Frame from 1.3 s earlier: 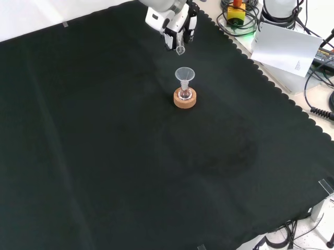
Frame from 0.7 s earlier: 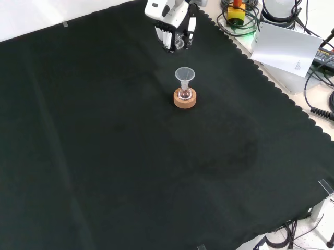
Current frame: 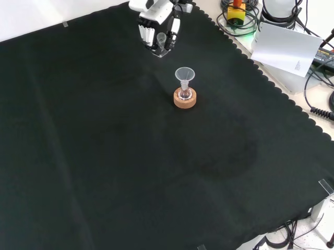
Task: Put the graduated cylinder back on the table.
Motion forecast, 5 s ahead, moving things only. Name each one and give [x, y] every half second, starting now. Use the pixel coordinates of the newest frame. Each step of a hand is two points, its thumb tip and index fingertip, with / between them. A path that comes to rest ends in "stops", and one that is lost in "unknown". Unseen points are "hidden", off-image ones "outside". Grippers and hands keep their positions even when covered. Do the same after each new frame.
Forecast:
clear graduated cylinder: [161, 45] [147, 51] [127, 59] [118, 69] [116, 75] [114, 78] [117, 82] [117, 82] [116, 82] [114, 82] [113, 82]
white five-fingered robot hand: [168, 48]/[154, 49] [154, 54]/[140, 55] [133, 62]/[120, 63] [124, 72]/[112, 73] [121, 79]/[109, 79] [120, 83]/[108, 82] [123, 87]/[111, 86] [124, 86]/[109, 85] [124, 86]/[107, 85] [123, 83]/[99, 83] [120, 72]/[89, 71]

